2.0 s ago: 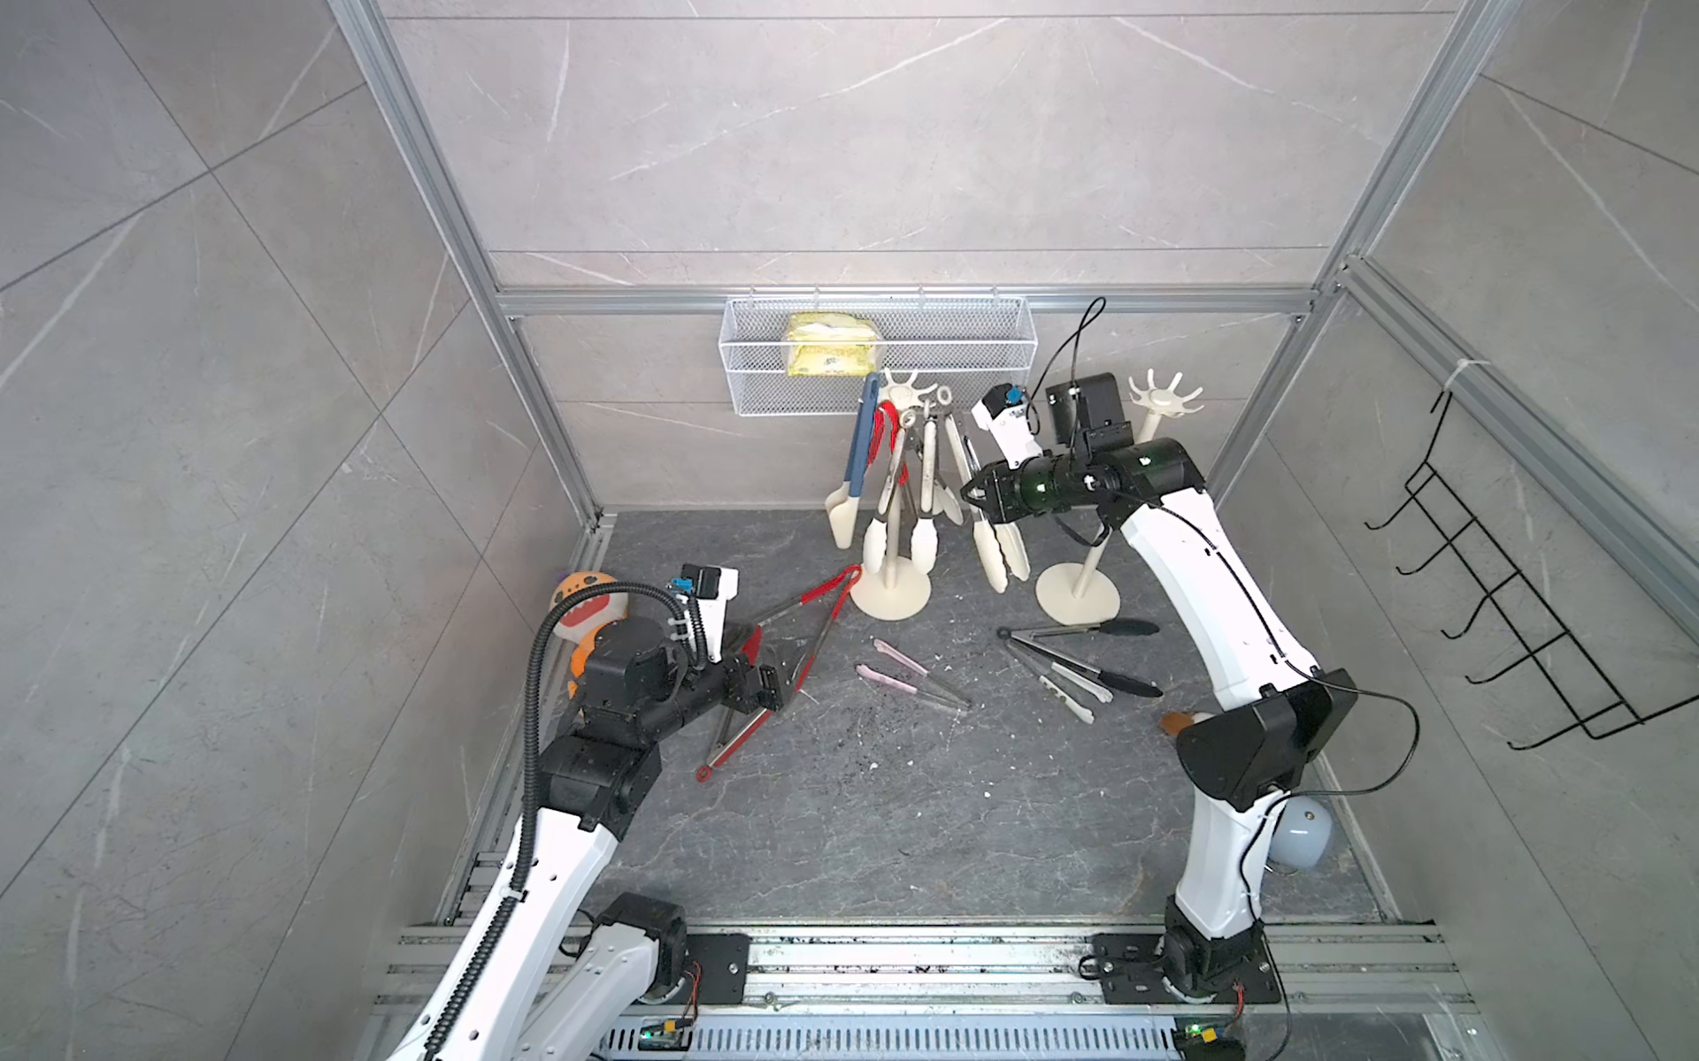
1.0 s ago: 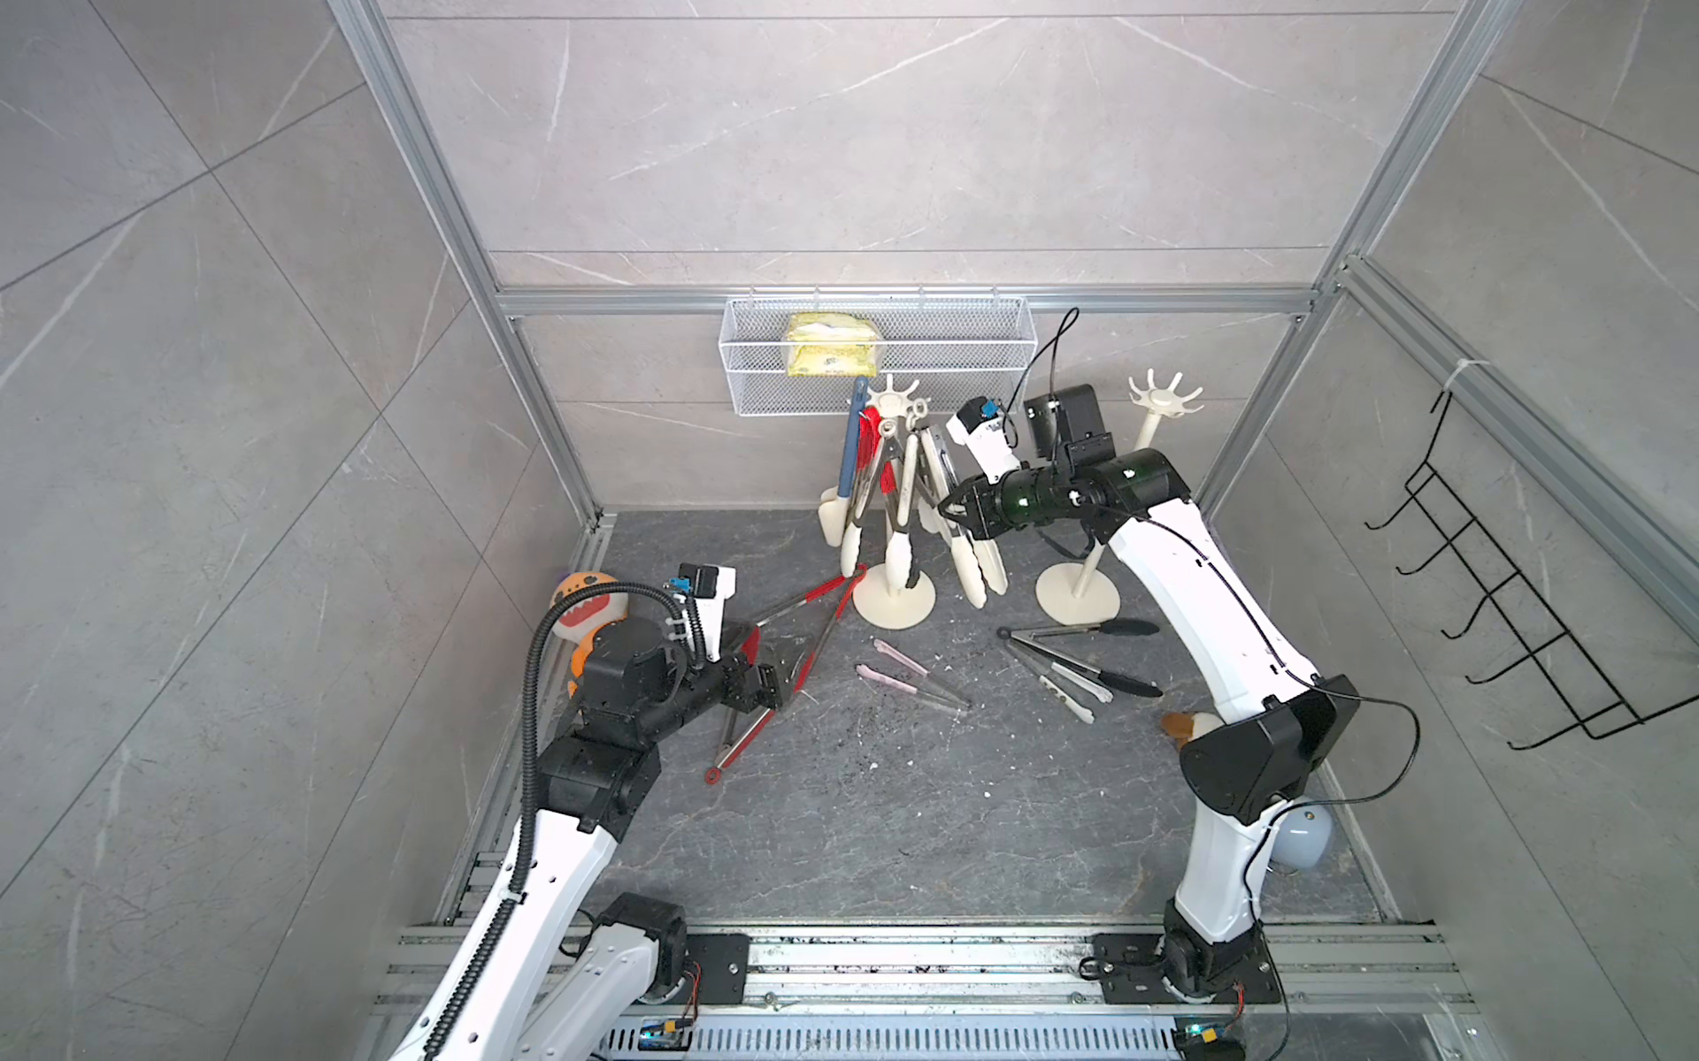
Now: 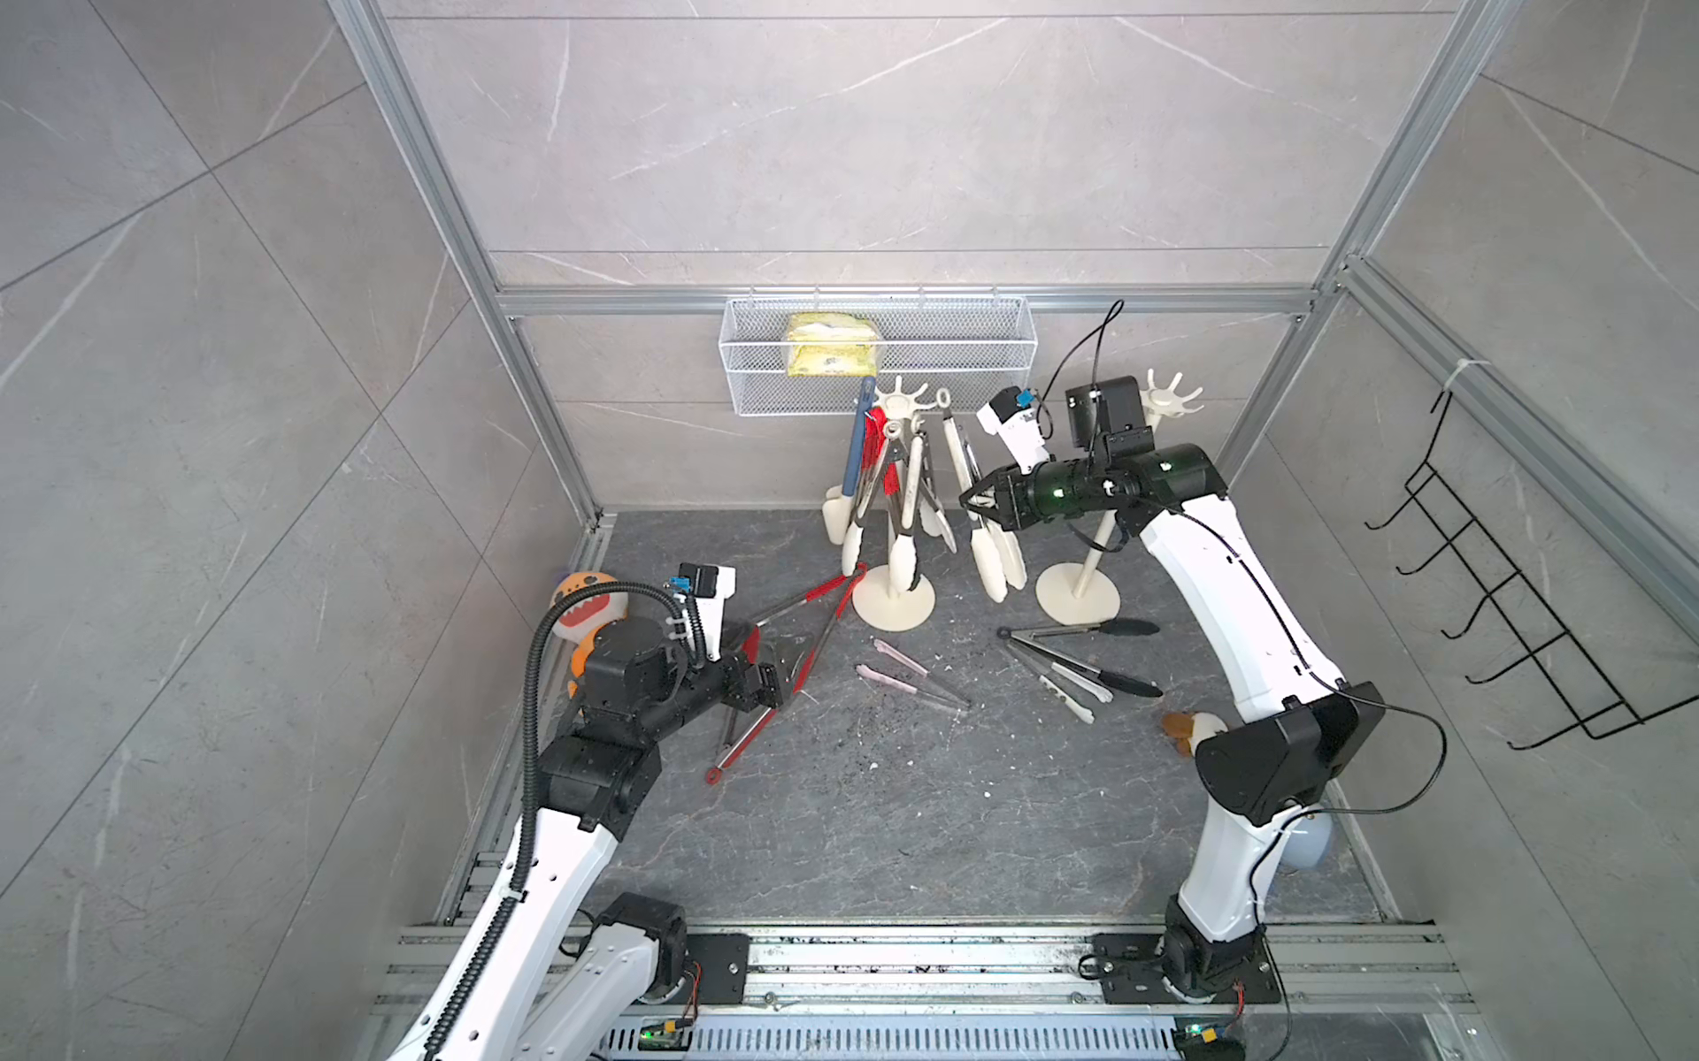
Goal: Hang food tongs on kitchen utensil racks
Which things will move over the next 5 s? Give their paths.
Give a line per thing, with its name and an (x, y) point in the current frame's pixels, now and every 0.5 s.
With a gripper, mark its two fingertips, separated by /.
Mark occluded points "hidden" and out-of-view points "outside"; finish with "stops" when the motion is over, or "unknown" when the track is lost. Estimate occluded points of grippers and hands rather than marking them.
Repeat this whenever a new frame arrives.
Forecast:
steel tongs with cream tips: (980, 499) (975, 502) (970, 505) (957, 506) (940, 501) stops
robot's left gripper: (754, 624)/(812, 639) (752, 626)/(810, 641) (751, 627)/(810, 643) (751, 627)/(810, 643) (751, 627)/(810, 643) (753, 628)/(811, 642) (759, 653)/(817, 654) (841, 700)/(906, 725) (863, 693)/(931, 728) (831, 666)/(901, 712) (802, 662)/(877, 697)
robot's right gripper: (963, 501)/(968, 499) (955, 505)/(960, 503) (954, 508)/(959, 506) (950, 510)/(954, 508) (949, 511)/(969, 504) (972, 545)/(1016, 533) (1013, 617)/(1067, 603) (1034, 690)/(1093, 681) (1061, 637)/(1124, 642) (1066, 573)/(1114, 587) (1081, 517)/(1122, 527)

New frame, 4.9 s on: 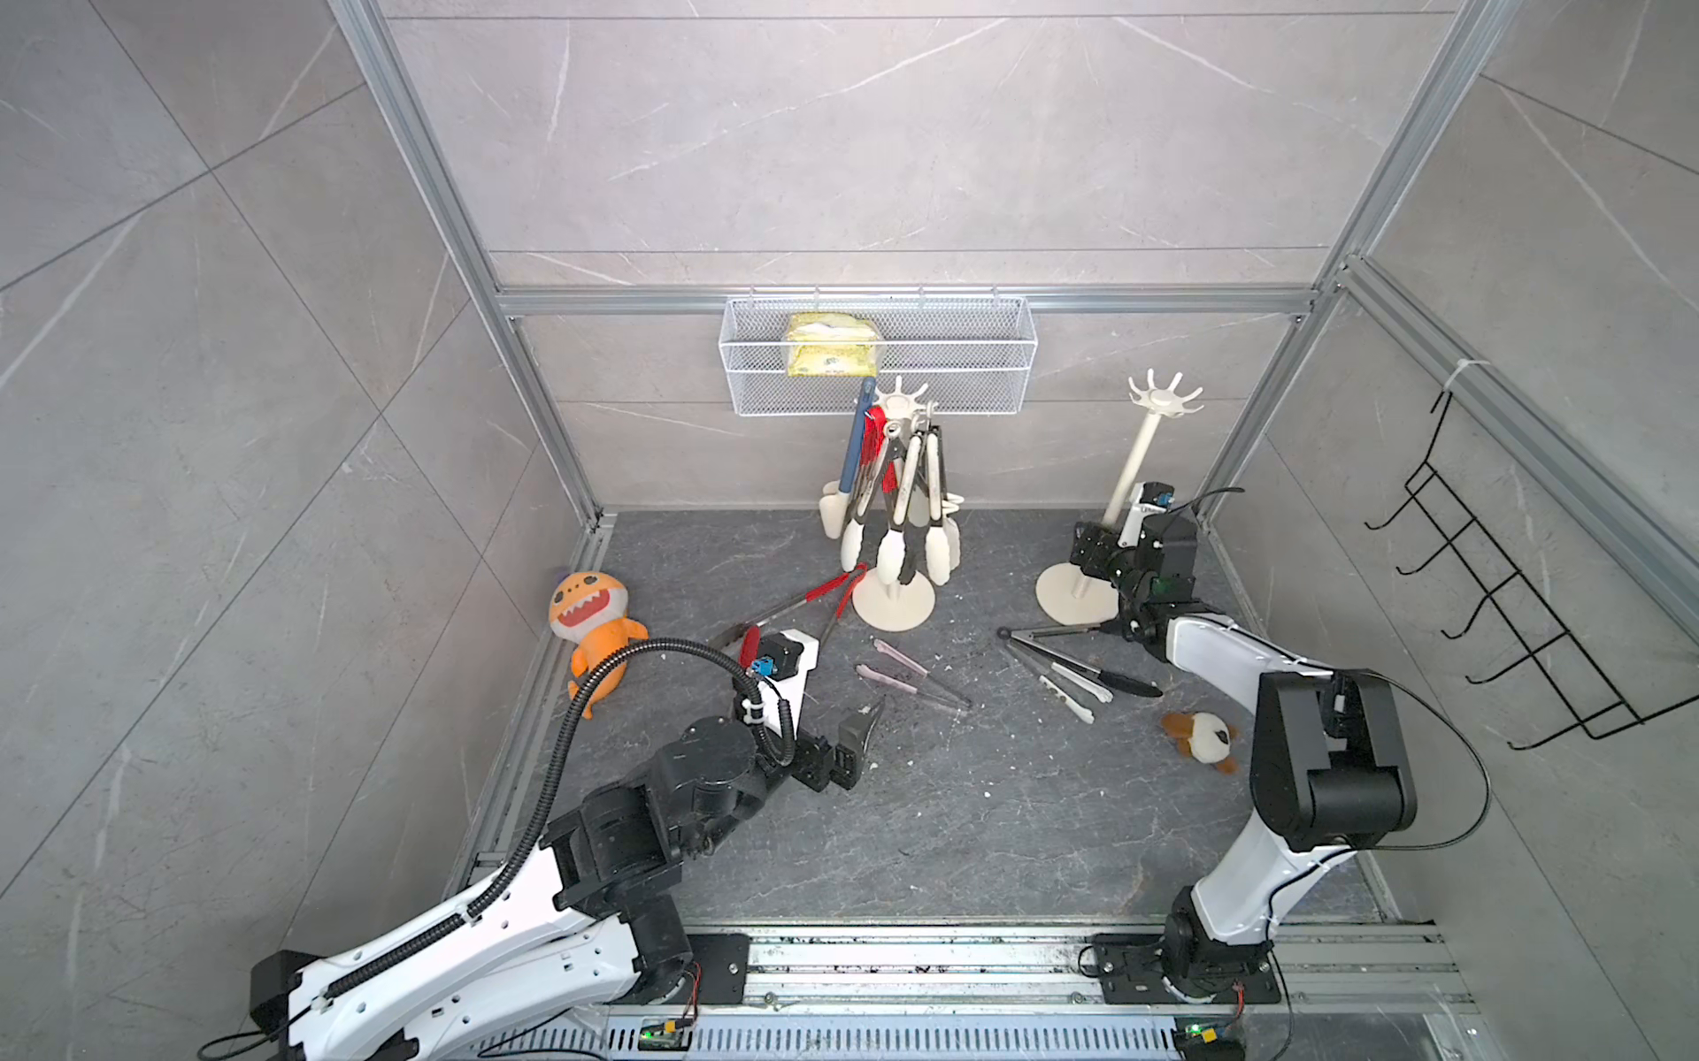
cream utensil rack: (1112, 509) (1112, 509) (1111, 509) (1108, 513) (1078, 524) (1039, 537) (1017, 548) (995, 560) (984, 567) stops
robot's left gripper: (806, 662)/(880, 700) (797, 666)/(872, 698) (788, 667)/(864, 696) (787, 669)/(863, 696) (787, 670)/(863, 697) (784, 670)/(860, 696) (767, 680)/(844, 699) (760, 693)/(837, 707) (759, 703)/(836, 714) (774, 684)/(852, 698) (793, 657)/(872, 678)
robot's right gripper: (1077, 525)/(1121, 537) (1089, 507)/(1117, 513) (1096, 501)/(1114, 505) (1103, 503)/(1118, 505) (1063, 516)/(1076, 517) (1015, 536)/(1028, 534) (985, 552)/(998, 549) (969, 562)/(982, 559) (960, 570)/(980, 566) (964, 578)/(995, 572) (992, 591)/(1039, 585)

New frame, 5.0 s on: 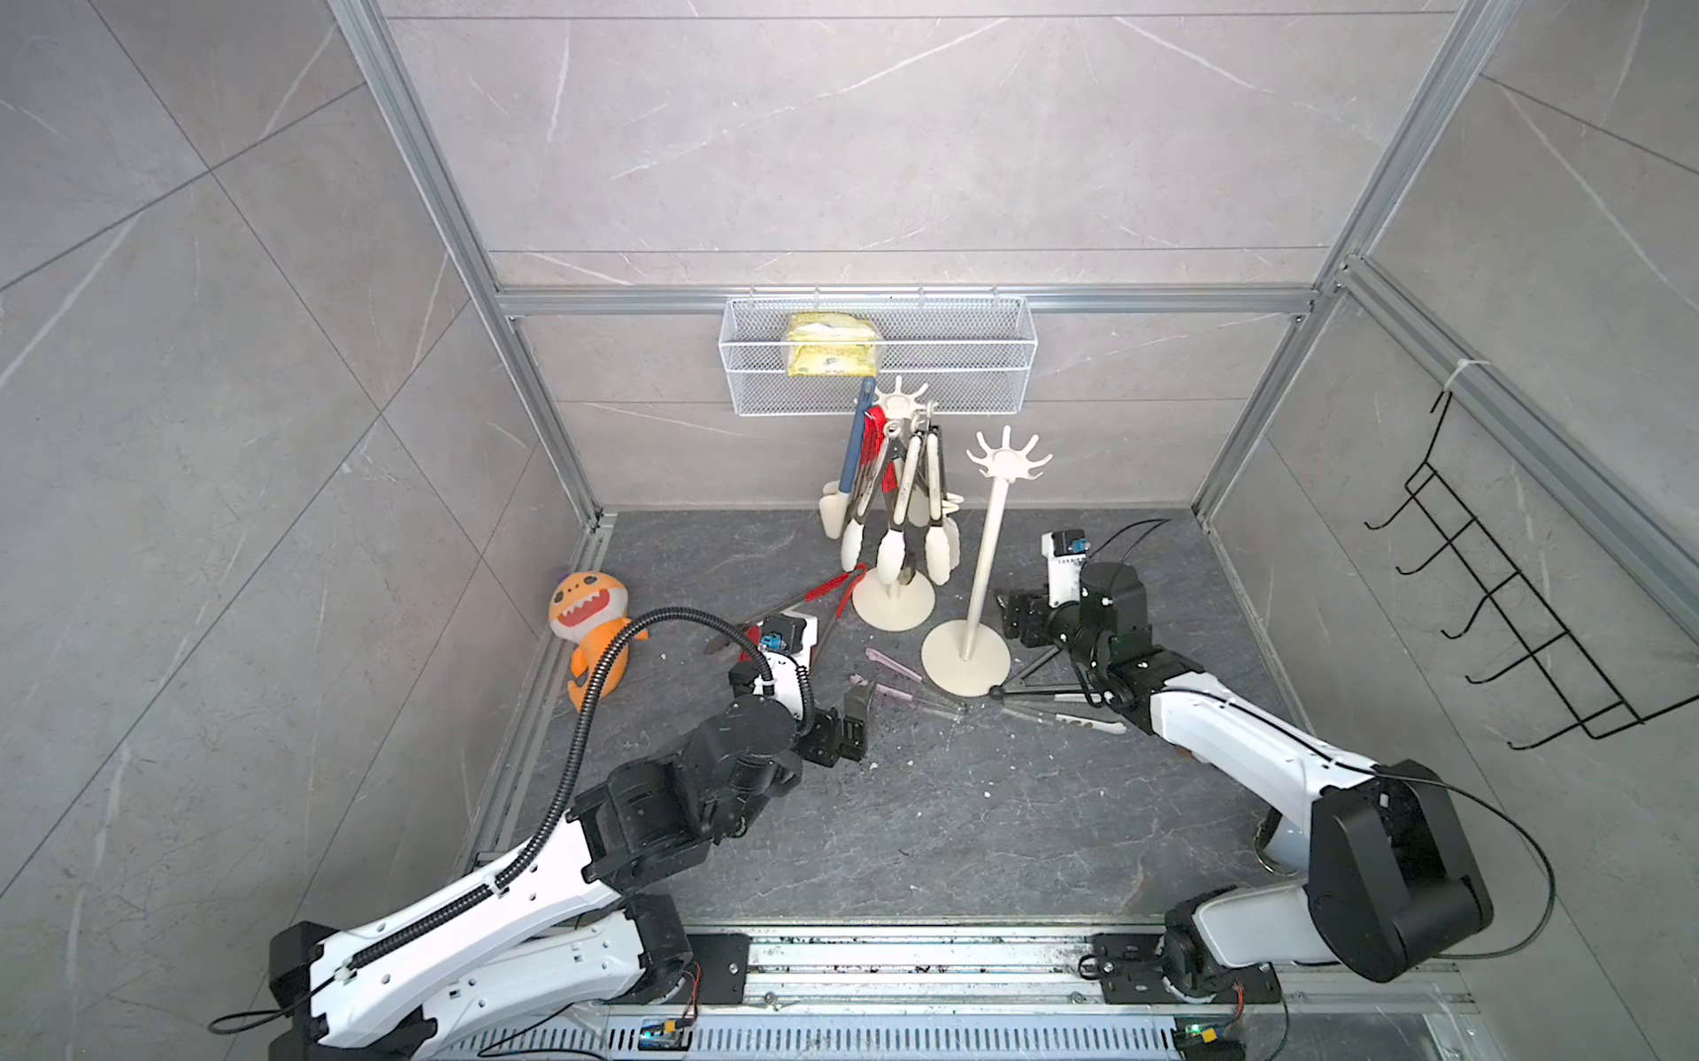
robot's left gripper: (793, 656)/(873, 678) (816, 642)/(895, 674) (825, 636)/(902, 676) (815, 638)/(892, 679) (801, 644)/(878, 685) (793, 643)/(872, 683) (787, 642)/(867, 681) (784, 646)/(863, 683) stops
robot's right gripper: (995, 592)/(1043, 587) (1015, 628)/(1063, 617) (1024, 683)/(1059, 656) (1049, 714)/(1076, 678) (1058, 732)/(1081, 698) (1064, 730)/(1083, 702) (1064, 725)/(1076, 708) (1061, 725)/(1069, 712) (1061, 724)/(1068, 714) (1060, 725)/(1063, 721) (1038, 736)/(1041, 732)

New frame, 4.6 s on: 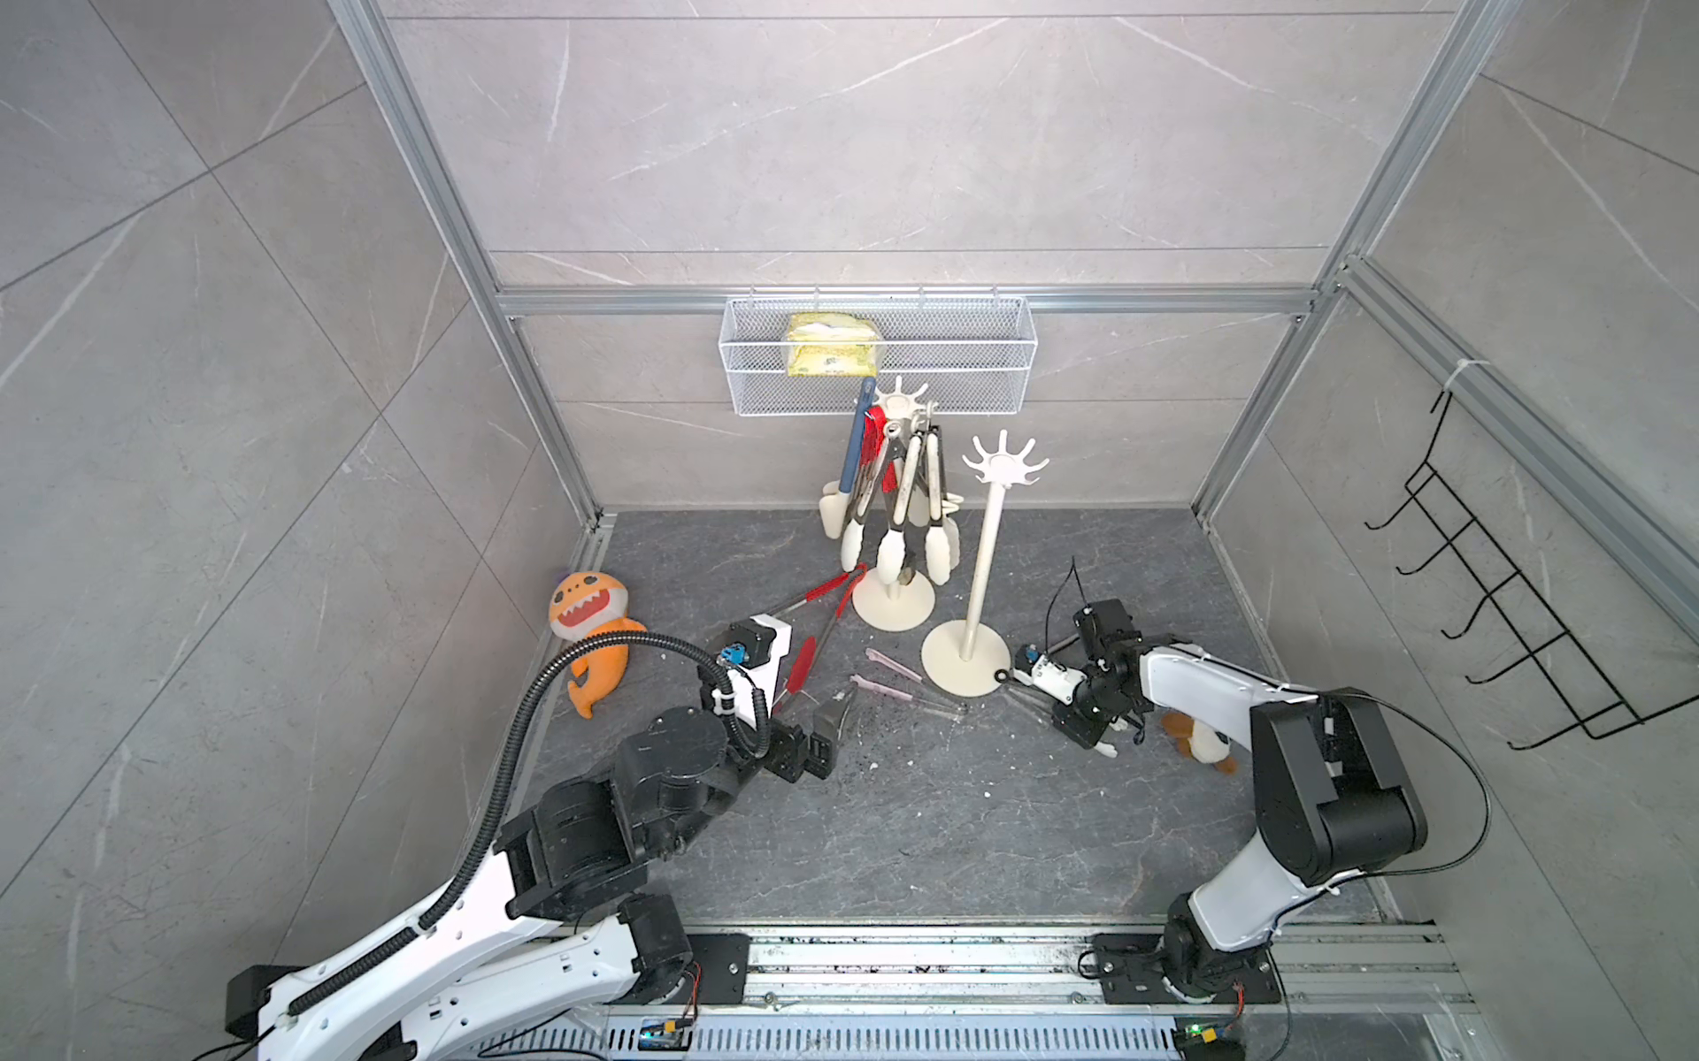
small tongs with white tips: (1065, 714) (1047, 692) (1030, 671) (1046, 624) (1062, 579) (1069, 547) (1063, 533) (1053, 534) (1046, 537) stops
robot's right gripper: (1058, 727)/(1061, 723) (1035, 732)/(1037, 730) (1023, 679)/(1025, 676) (1035, 619)/(1038, 616) (1053, 586)/(1056, 582) (1061, 554)/(1064, 551) (1049, 541)/(1053, 538) (1041, 539)/(1044, 537) (1033, 541)/(1037, 538) (1032, 550)/(1035, 547) (1029, 555)/(1037, 549)

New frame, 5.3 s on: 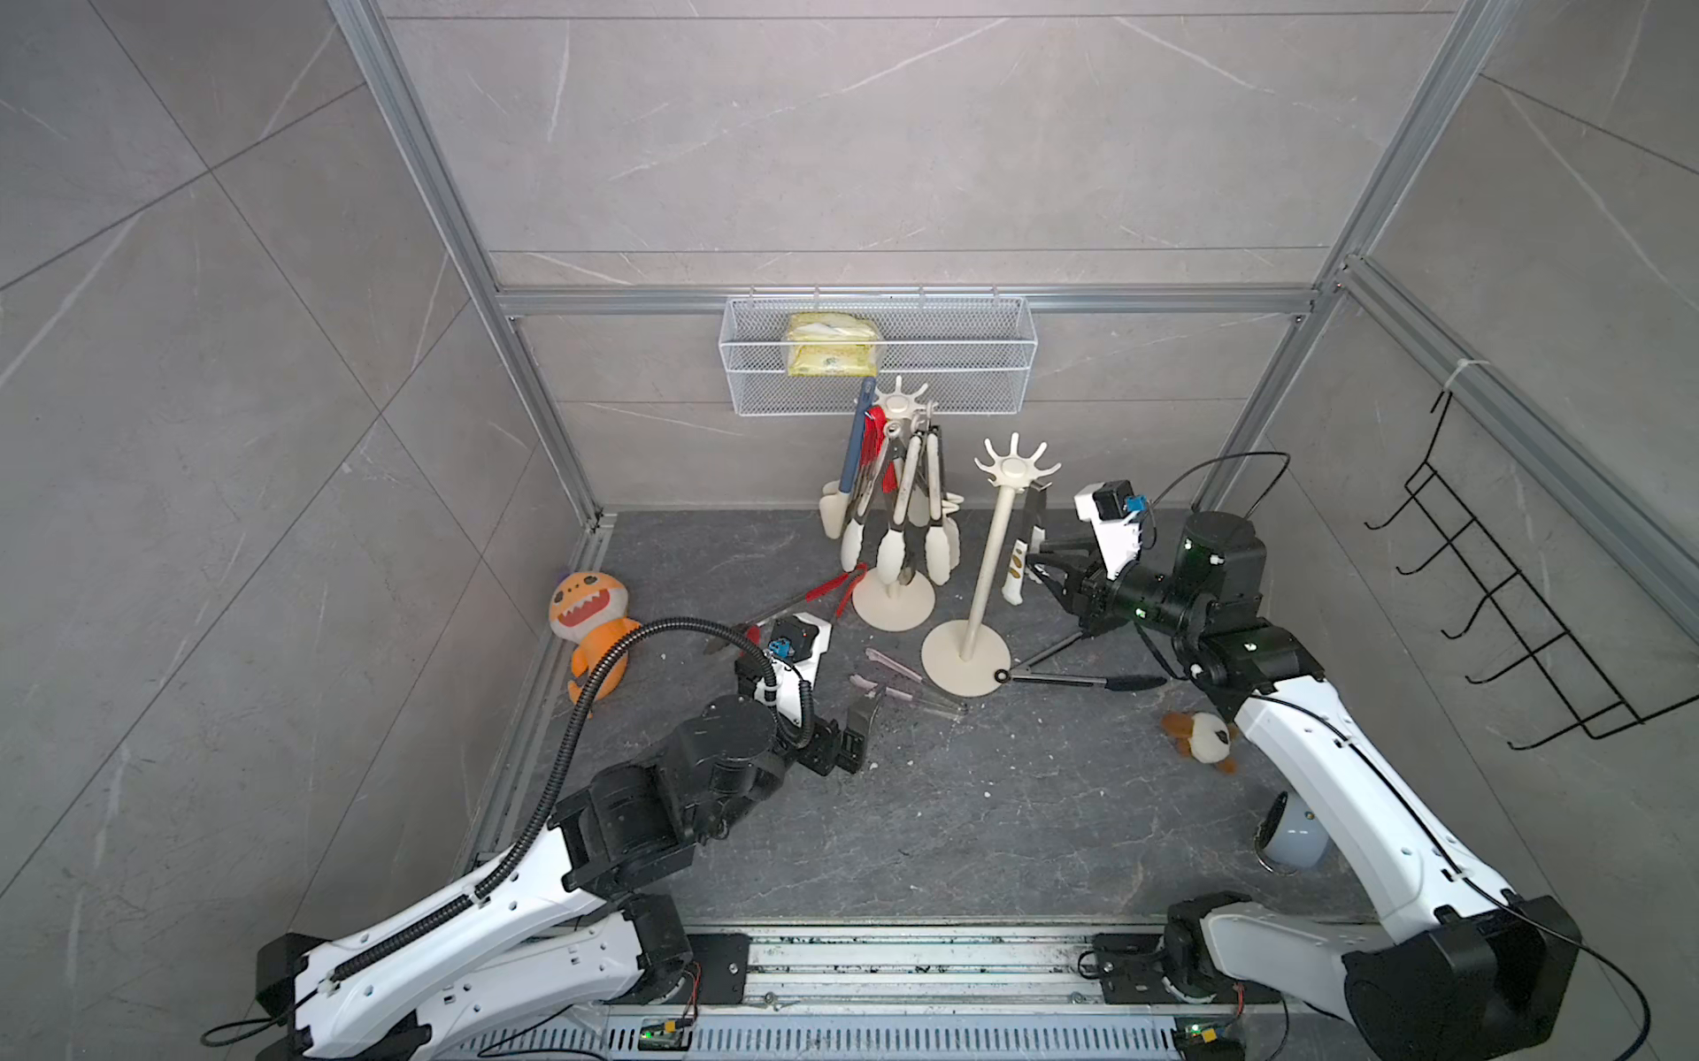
robot's right gripper: (1026, 559)/(1041, 547) (1033, 573)/(1058, 553) (1052, 602)/(1083, 580) (1055, 656)/(1086, 634) (1067, 704)/(1098, 680) (1075, 706)/(1104, 681) (1069, 694)/(1095, 670) (1066, 695)/(1090, 673) (1066, 690)/(1081, 676) (1066, 681)/(1074, 673) (1063, 673)/(1068, 669)

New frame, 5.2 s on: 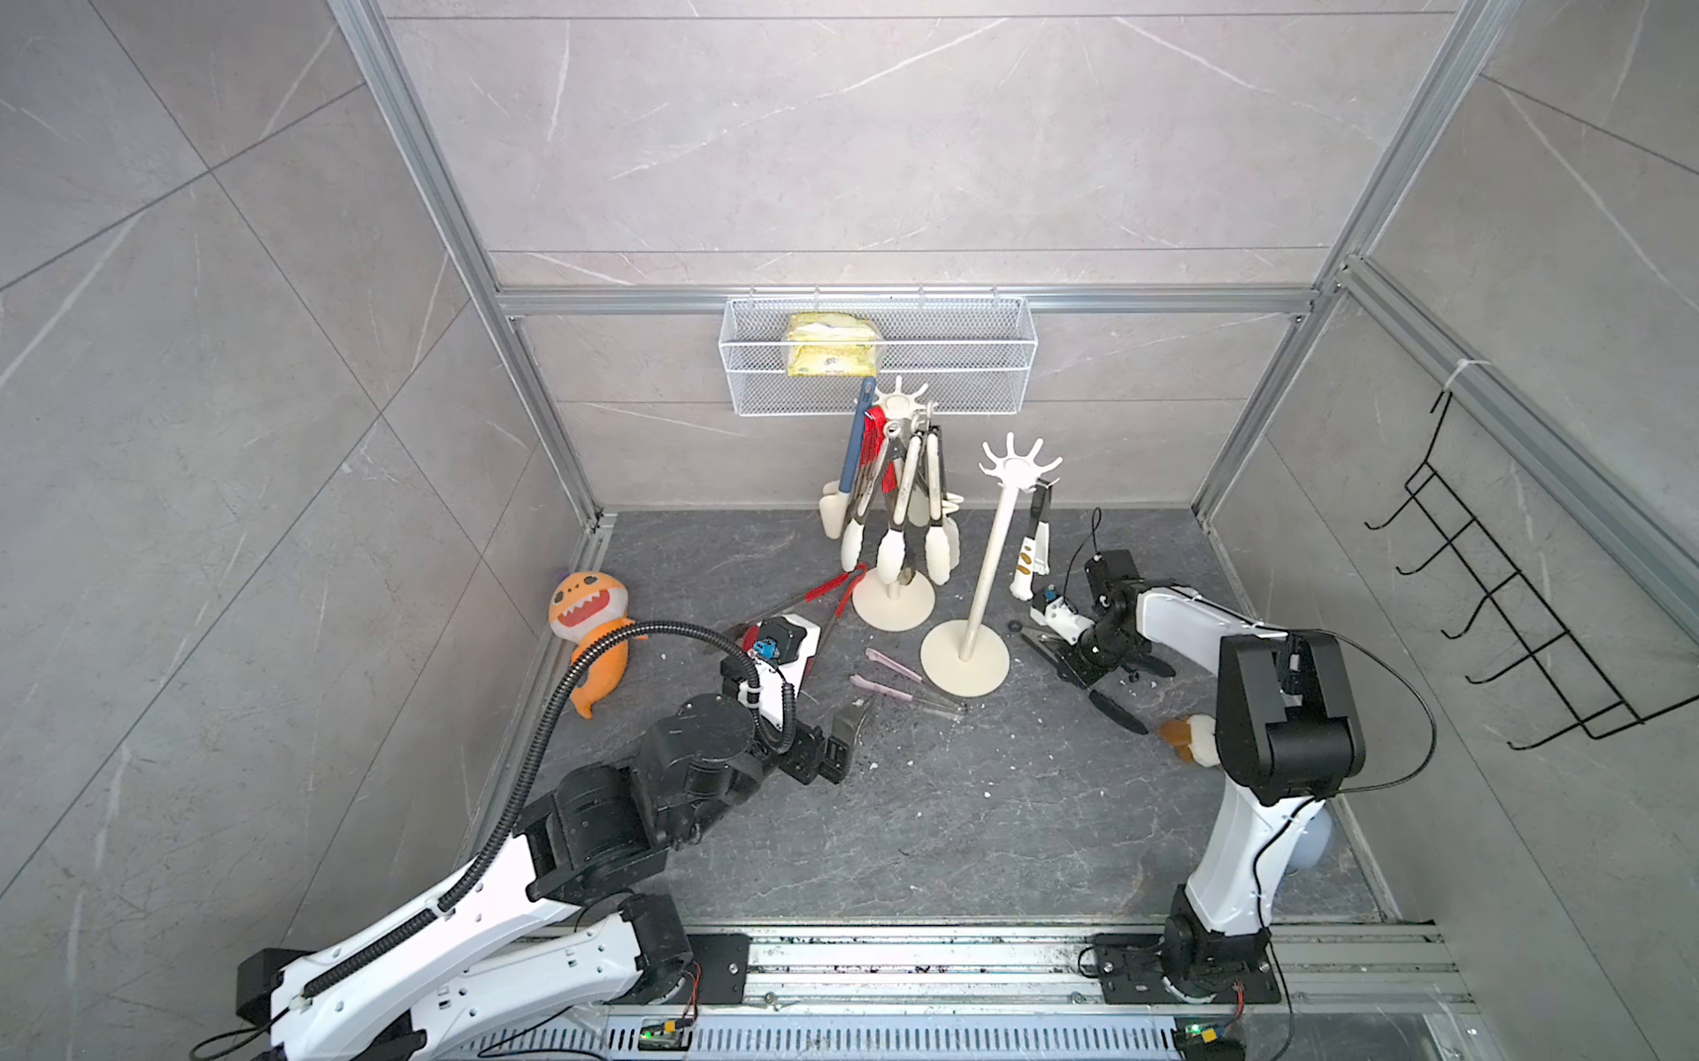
black tongs: (1094, 666) (1094, 666) (1106, 646) (1118, 627) (1147, 565) (1134, 533) (1109, 540) (1090, 552) (1081, 556) (1071, 554) (1060, 551)
robot's right gripper: (1061, 677)/(1068, 672) (1059, 684)/(1073, 674) (1067, 677)/(1072, 673) (1089, 638)/(1095, 635) (1130, 560)/(1136, 558) (1117, 532)/(1121, 530) (1095, 540)/(1097, 537) (1073, 552)/(1074, 549) (1068, 558)/(1069, 555) (1061, 562)/(1061, 559) (1058, 568)/(1063, 558)

